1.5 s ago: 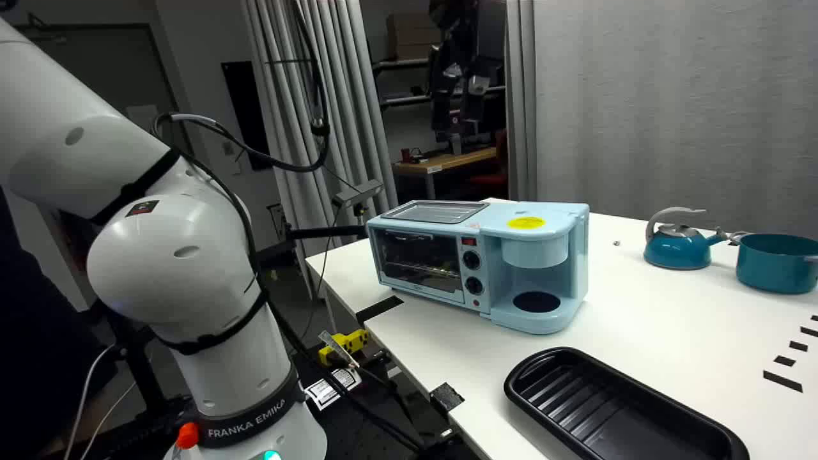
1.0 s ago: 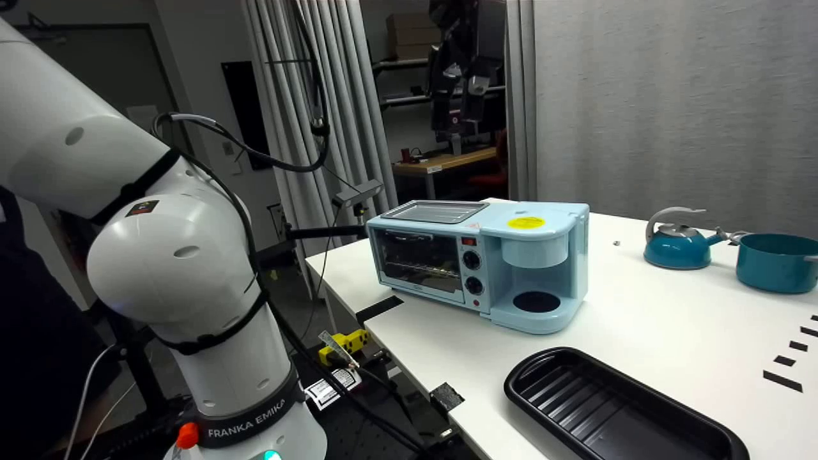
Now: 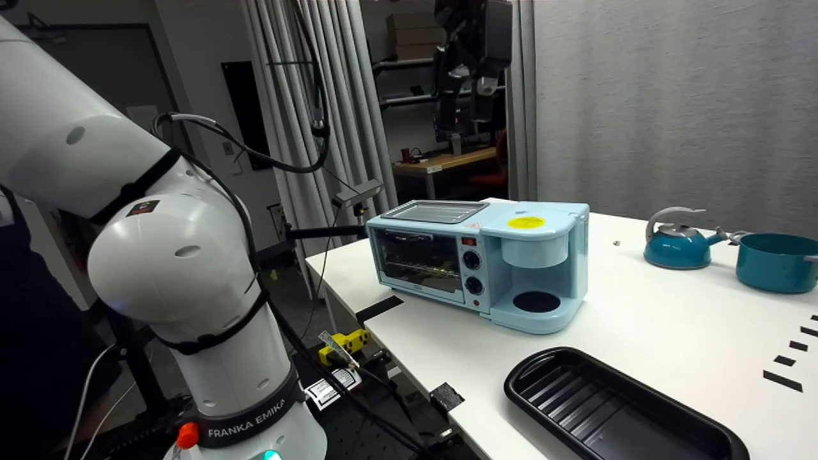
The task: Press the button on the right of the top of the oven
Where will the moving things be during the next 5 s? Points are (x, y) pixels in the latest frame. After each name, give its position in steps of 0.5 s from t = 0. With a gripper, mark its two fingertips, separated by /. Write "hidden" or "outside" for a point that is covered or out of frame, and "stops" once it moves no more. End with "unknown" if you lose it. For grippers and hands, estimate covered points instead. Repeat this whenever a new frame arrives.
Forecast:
gripper: (481, 120)/(450, 131) (522, 133)/(483, 142) (536, 143)/(495, 152) (529, 130)/(491, 140) stops

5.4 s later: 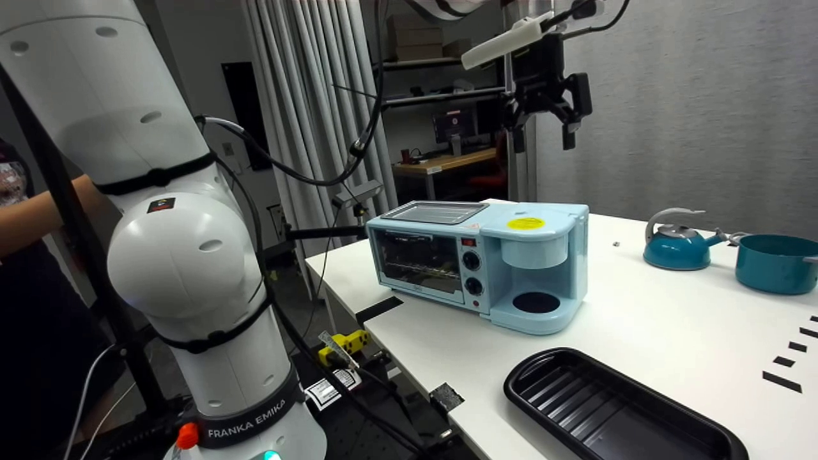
gripper: (568, 147)/(523, 152) (575, 156)/(528, 159) (561, 163)/(516, 166) (558, 167)/(515, 168) (553, 171)/(521, 172) (541, 174)/(535, 174) stops

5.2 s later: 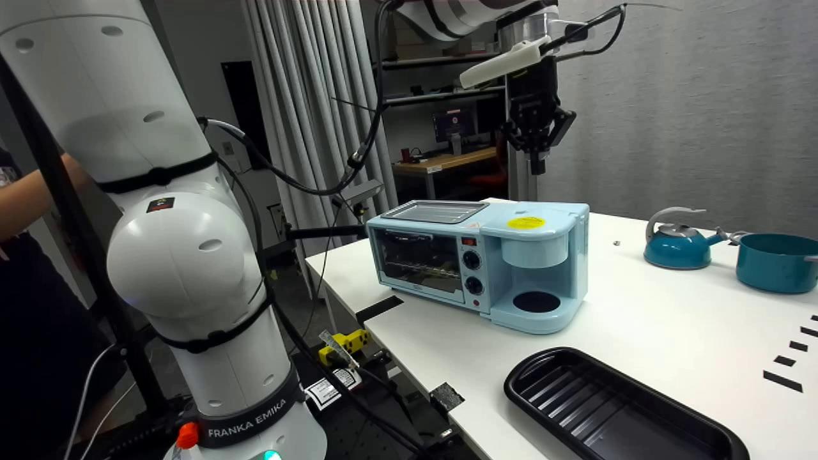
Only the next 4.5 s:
gripper: (540, 174)/(539, 174) (540, 174)/(539, 174) (540, 174)/(539, 174) (540, 174)/(539, 174) (535, 179)/(535, 179) (529, 185)/(529, 185) (530, 189)/(529, 189) (521, 194)/(521, 194) (519, 199)/(519, 199) (517, 202)/(517, 202)

